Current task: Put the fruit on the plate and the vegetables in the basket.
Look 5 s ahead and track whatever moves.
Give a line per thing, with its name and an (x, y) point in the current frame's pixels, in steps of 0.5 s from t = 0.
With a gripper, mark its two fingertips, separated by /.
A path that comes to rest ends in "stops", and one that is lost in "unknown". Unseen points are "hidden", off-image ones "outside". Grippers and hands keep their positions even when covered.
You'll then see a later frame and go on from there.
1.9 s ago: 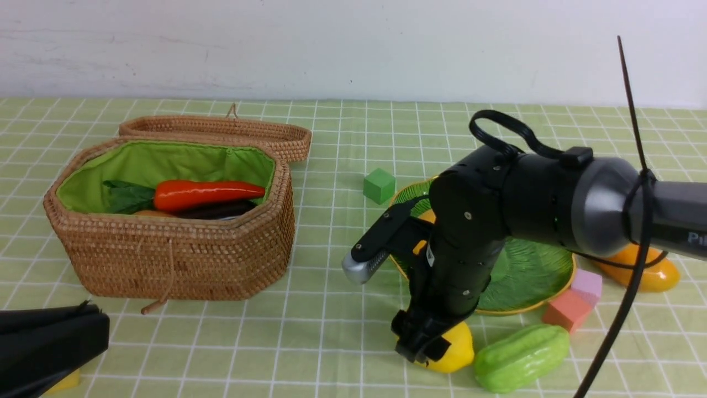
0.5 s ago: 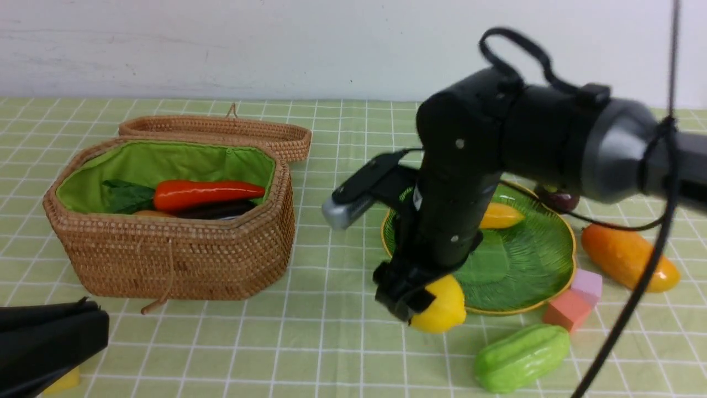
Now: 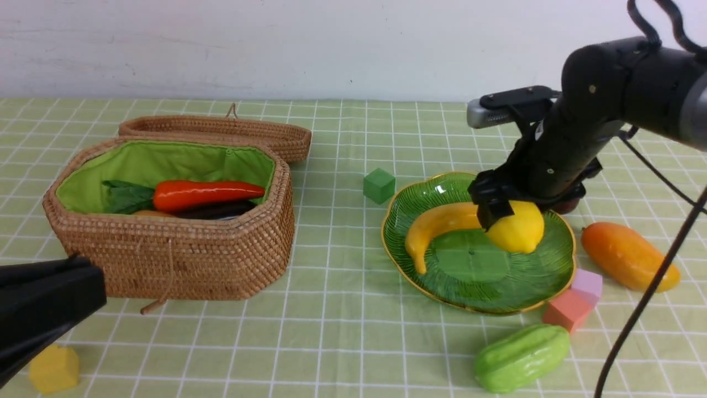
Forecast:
yellow lemon: (514, 226) (493, 244) stops
green gourd: (521, 357) (521, 357) (521, 357) (524, 361) (527, 365) (527, 347) (525, 297) (422, 193) (267, 129) (205, 154) (242, 202)
robot's left gripper: (93, 278)/(98, 282) (96, 288)/(101, 293) (97, 292)/(102, 297) (101, 311)/(106, 316) (101, 312)/(106, 318) (102, 322)/(108, 329) (102, 322)/(108, 329) (66, 238)/(72, 243) outside outside outside
robot's right gripper: (483, 219)/(527, 207) (477, 223)/(527, 209) (528, 280)/(550, 260) (517, 384)/(505, 334) (521, 397)/(504, 342) outside/(505, 364) (492, 345)/(506, 307) (409, 215)/(439, 193) (184, 105)/(214, 82) (148, 139)/(190, 100) (290, 83)/(301, 77)

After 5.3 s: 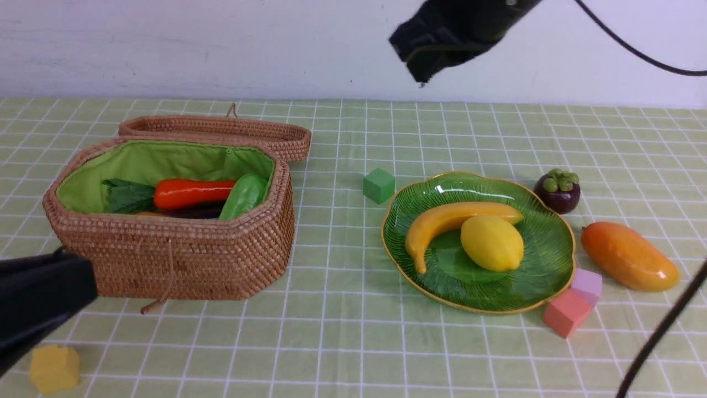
orange mango: (630, 256) (630, 256) (629, 257) (632, 256) (633, 244) (548, 255) (463, 265) (449, 268) stops
purple mangosteen: (558, 191) (558, 191) (558, 191) (558, 191) (558, 191) (558, 191) (558, 191) (558, 191) (558, 191) (565, 195) (559, 210)
robot's left gripper: (80, 271)/(87, 275) (123, 336)/(128, 345) (124, 337)/(128, 345) (124, 337)/(128, 345) (118, 328)/(123, 336) (100, 284)/(107, 291) (104, 300)/(111, 309) (105, 277)/(112, 286) (101, 178)/(110, 183) (106, 186)/(114, 192) (106, 188)/(115, 194)
robot's right gripper: (423, 71)/(423, 71) (680, 208)/(684, 207) (604, 237)/(651, 220) (599, 274)/(636, 257) (621, 233)/(670, 227) (445, 226)/(484, 212) (434, 225)/(480, 211) (549, 168)/(584, 165) (547, 167)/(597, 169) (539, 196)/(581, 200) (550, 187)/(591, 189)

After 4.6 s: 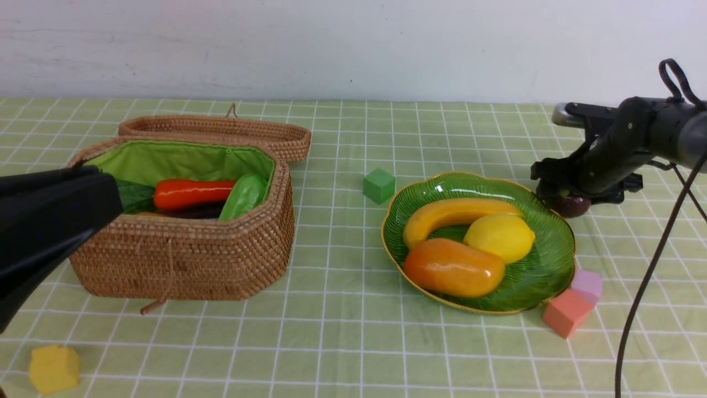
yellow lemon: (499, 238) (498, 238) (497, 238) (490, 224) stops
purple mangosteen: (567, 196) (558, 214) (549, 232) (526, 260) stops
robot's left gripper: (106, 186)/(114, 192) (112, 201)/(121, 207) (137, 324)/(145, 334) (134, 329)/(142, 340) (92, 305)/(92, 305) (56, 394)/(56, 394) outside outside outside outside outside
robot's right gripper: (539, 196)/(580, 200) (564, 167)/(607, 167) (512, 231)/(557, 231) (506, 230)/(559, 228) (619, 178)/(640, 176) outside outside outside outside stops

